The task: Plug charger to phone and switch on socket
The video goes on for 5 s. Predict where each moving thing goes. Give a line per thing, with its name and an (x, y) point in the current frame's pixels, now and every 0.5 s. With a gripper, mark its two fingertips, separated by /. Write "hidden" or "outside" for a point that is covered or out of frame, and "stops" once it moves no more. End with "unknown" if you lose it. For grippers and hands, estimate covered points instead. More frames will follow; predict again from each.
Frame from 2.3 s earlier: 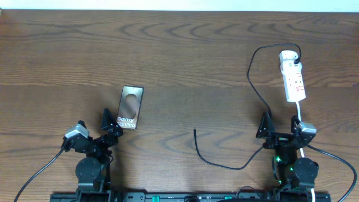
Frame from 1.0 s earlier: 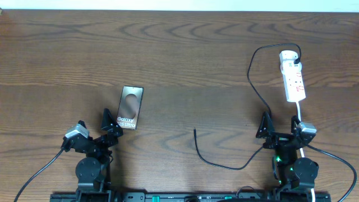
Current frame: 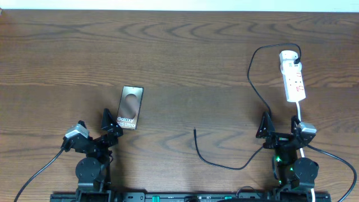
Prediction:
robot's left gripper: (83, 121)/(107, 110) (83, 121)/(107, 110) (83, 121)/(107, 110) (83, 121)/(107, 110) (83, 121)/(106, 110) (79, 111)/(108, 103) (80, 66)/(114, 61) (102, 79)/(130, 76) (106, 93)/(134, 89) (110, 101)/(136, 97) (112, 102)/(138, 101)

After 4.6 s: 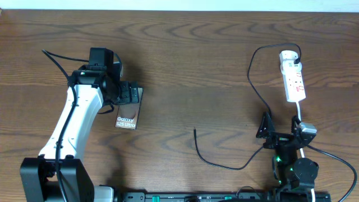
robot's left gripper: (110, 99)/(136, 96) (112, 102)/(138, 101) (112, 106)/(138, 105) (114, 105)/(138, 105) (116, 104)/(141, 105) (117, 101)/(142, 103) (119, 104)/(143, 106) stops

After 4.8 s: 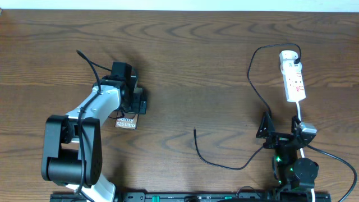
Galaxy smartphone: (130, 107) (130, 107) (130, 107) (130, 107) (130, 107) (130, 107) (131, 96) (134, 85) (139, 79) (139, 82) (132, 93)
robot's left gripper: (118, 106)/(142, 108) (119, 106)/(141, 108) (120, 106)/(140, 108) (121, 106)/(139, 108) (121, 106)/(139, 108) (121, 106)/(139, 108) (121, 104)/(139, 106) (126, 84)/(145, 84) (133, 84)/(142, 70) (143, 90)/(137, 66) (141, 88)/(136, 65)

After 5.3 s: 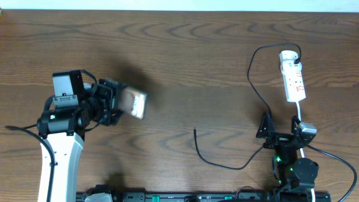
Galaxy smartphone: (127, 101) (118, 109) (116, 112) (116, 112) (116, 112) (117, 111) (122, 110) (129, 108) (137, 107) (139, 106) (143, 106)
robot's left gripper: (121, 108)/(124, 87) (109, 118)/(115, 98) (109, 119)/(116, 98) (109, 118)/(116, 98) (109, 118)/(116, 98) (109, 118)/(116, 98) (120, 118)/(121, 97) (129, 118)/(126, 97) (136, 118)/(132, 97) (142, 115)/(138, 94) (148, 117)/(144, 95)
robot's right gripper: (266, 113)/(293, 117) (266, 113)/(293, 117) (265, 111)/(292, 113) (254, 94)/(283, 86) (232, 81)/(248, 86) (196, 102)/(213, 100) (164, 98)/(178, 94) (149, 101)/(162, 97) (144, 106)/(158, 101) (142, 108)/(156, 102) (141, 103)/(156, 98)

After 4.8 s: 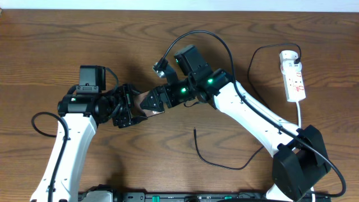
Galaxy smartphone: (142, 106) (146, 106) (146, 106) (146, 106) (146, 106) (146, 106) (147, 106) (149, 108) (156, 102) (157, 84) (155, 62)
robot's left gripper: (145, 116)/(141, 95) (149, 117)/(145, 96) (149, 117)/(145, 96) (149, 117)/(145, 96) (150, 117)/(145, 96) (150, 117)/(145, 96) (149, 116)/(145, 95) (147, 111)/(144, 98) (152, 113)/(149, 88) (157, 94)/(157, 68) (146, 64)/(147, 42)
robot's right gripper: (142, 105)/(156, 100) (140, 104)/(152, 100) (142, 103)/(150, 101) (143, 103)/(150, 101) (144, 103)/(149, 102) (145, 104)/(149, 103) (148, 103)/(149, 103) (149, 106)/(149, 106) (155, 100)/(155, 100) (188, 67)/(188, 67) (179, 38)/(179, 38)

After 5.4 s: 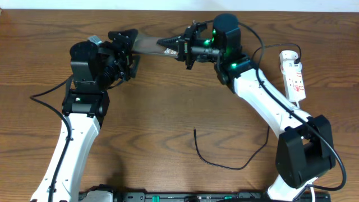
Galaxy smartphone: (154, 45) (145, 46) (143, 48) (141, 48) (141, 48) (140, 47) (140, 47) (139, 47) (128, 49) (117, 52) (108, 53)
robot's left gripper: (137, 52)/(135, 30) (134, 50)/(129, 27) (134, 48)/(129, 29) (139, 47)/(135, 31) (139, 44)/(137, 34) (139, 41)/(139, 38) (139, 40)/(139, 39) (137, 40)/(137, 39) (112, 34)/(112, 33) (98, 35)/(98, 34) (119, 47)/(119, 46)
robot's right gripper: (158, 44)/(158, 44) (148, 44)/(148, 45) (146, 45)/(146, 46) (145, 47)/(146, 47) (145, 47)/(145, 47) (145, 46)/(145, 46) (145, 46)/(145, 46) (137, 44)/(142, 62) (136, 44)/(144, 63) (162, 58)/(177, 74) (191, 92)/(218, 95)

